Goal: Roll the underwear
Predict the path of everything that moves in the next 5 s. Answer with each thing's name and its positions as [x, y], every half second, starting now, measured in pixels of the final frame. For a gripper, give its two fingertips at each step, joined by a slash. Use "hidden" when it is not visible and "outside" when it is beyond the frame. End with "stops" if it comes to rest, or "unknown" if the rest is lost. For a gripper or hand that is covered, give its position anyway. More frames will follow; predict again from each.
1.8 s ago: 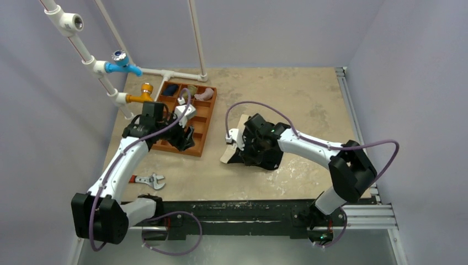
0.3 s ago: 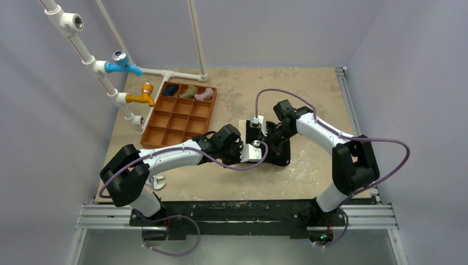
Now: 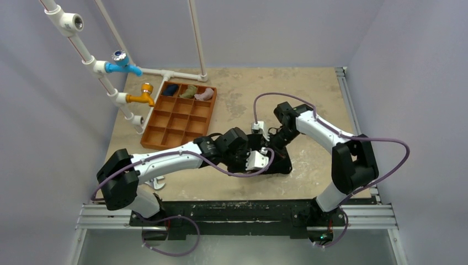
black underwear with beige waistband: [265, 154] [262, 153] [260, 152] [259, 152] [258, 152] [258, 153] stops
robot's left gripper: [247, 172]/[247, 172] [243, 163]/[243, 163] [235, 154]/[235, 154] [232, 155]/[232, 155] [231, 153]/[231, 153] [227, 154]/[230, 156] [225, 148]/[232, 153] [225, 147]/[229, 151] [224, 153]/[228, 156] stops
robot's right gripper: [267, 166]/[267, 166] [266, 145]/[266, 145] [257, 135]/[257, 135] [254, 137]/[254, 137] [254, 135]/[255, 134] [255, 139]/[255, 137] [258, 135]/[259, 133] [260, 138]/[261, 137] [261, 142]/[262, 140] [261, 142]/[262, 140] [263, 149]/[264, 148]

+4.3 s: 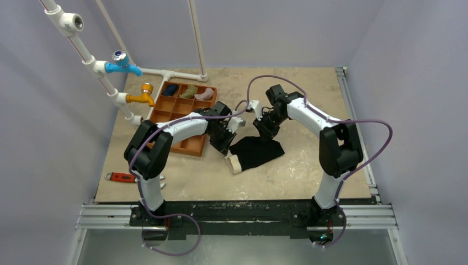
robot's left gripper: [226, 155]/[227, 155] [225, 154]/[226, 155] [223, 150]/[228, 154] [223, 144]/[231, 152] [240, 161]/[245, 165] [240, 167]/[246, 170] [241, 166]/[246, 168] [235, 154]/[240, 155] [232, 157]/[237, 158] stops
robot's right gripper: [261, 142]/[262, 140] [262, 145]/[262, 143] [264, 152]/[265, 151] [265, 150]/[266, 149] [264, 154]/[264, 153] [268, 158]/[268, 157] [268, 158]/[268, 157] [268, 157]/[268, 157] [256, 156]/[257, 155] [239, 169]/[239, 168] [235, 174]/[235, 173]

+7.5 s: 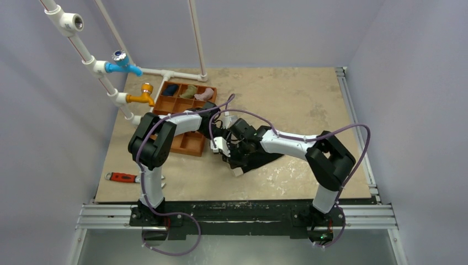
black underwear with beige waistband: [254, 155] [254, 153] [254, 152] [254, 150] [254, 148] [254, 146] [254, 144] [254, 143] [254, 141] stops
robot's left gripper: [230, 157]/[232, 158] [227, 154]/[228, 154] [227, 153]/[227, 153] [230, 149]/[231, 150] [227, 147]/[231, 149] [227, 150]/[231, 151] [226, 150]/[229, 151] [225, 149]/[228, 150] [225, 148]/[228, 150] [223, 146]/[230, 148] [223, 141]/[230, 144]
robot's right gripper: [230, 168]/[230, 168] [233, 172]/[233, 171] [233, 173]/[233, 171] [238, 162]/[238, 156] [238, 160]/[239, 153] [238, 161]/[238, 155] [235, 165]/[235, 160] [235, 164]/[235, 159] [234, 160]/[234, 154] stops

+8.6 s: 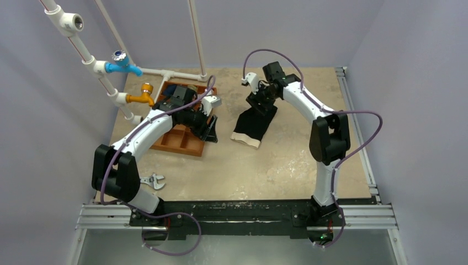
black underwear with beige waistband: [254, 124] [254, 128] [254, 131] [255, 134] [255, 137] [255, 140] [256, 144] [256, 147] [256, 150] [257, 153] [257, 156]
robot's left gripper: [212, 136]/[217, 141] [210, 138]/[216, 143] [210, 138]/[216, 143] [209, 138]/[215, 143] [207, 137]/[214, 142] [207, 137]/[213, 142] [206, 137]/[212, 142] [205, 136]/[211, 142] [205, 136]/[211, 142] [198, 133]/[205, 138] [176, 129]/[187, 134]
robot's right gripper: [255, 113]/[260, 105] [239, 130]/[242, 123] [243, 135]/[246, 129] [260, 157]/[262, 147] [272, 158]/[274, 148] [271, 163]/[273, 153] [288, 166]/[290, 156] [301, 160]/[302, 149] [280, 151]/[284, 143] [271, 149]/[274, 142] [243, 159]/[244, 150]

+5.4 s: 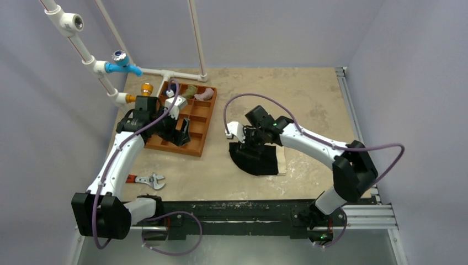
robot's left gripper: [176, 132]/[190, 140] [217, 142]/[222, 159] [250, 162]/[246, 178] [257, 167]/[253, 178] [254, 171]/[252, 177] [251, 171]/[251, 171] [251, 160]/[251, 160] [252, 156]/[252, 156] [256, 154]/[256, 154] stops
robot's right gripper: [247, 156]/[248, 145] [275, 146]/[281, 137] [286, 142]/[292, 137] [285, 142]/[291, 138] [285, 143]/[291, 138] [285, 143]/[291, 138] [288, 146]/[293, 140] [285, 160]/[288, 151] [274, 166]/[276, 152] [273, 173]/[274, 159] [274, 170]/[277, 156]

